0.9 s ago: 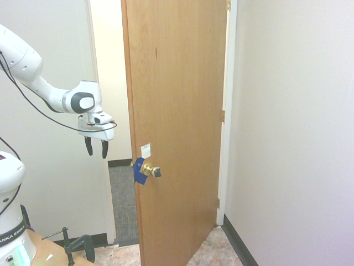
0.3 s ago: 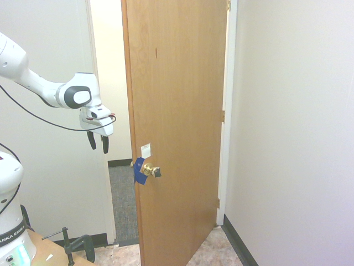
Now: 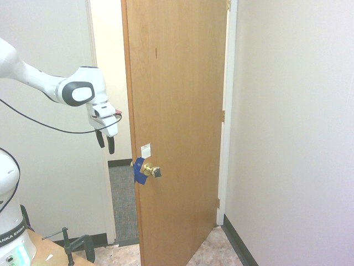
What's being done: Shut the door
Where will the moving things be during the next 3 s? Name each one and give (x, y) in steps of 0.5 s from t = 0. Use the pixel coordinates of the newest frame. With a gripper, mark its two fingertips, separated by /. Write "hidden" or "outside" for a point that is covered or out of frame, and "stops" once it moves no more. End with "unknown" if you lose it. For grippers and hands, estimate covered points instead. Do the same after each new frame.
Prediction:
wooden door: (177, 126) (177, 126) (177, 126) (173, 126) (163, 125) (161, 116) (161, 116)
robot gripper: (102, 147)/(112, 154) (123, 159)/(131, 169) (136, 163)/(143, 174) (139, 159)/(147, 168) (126, 144)/(135, 149) (107, 131)/(118, 133) (105, 121)/(116, 123)

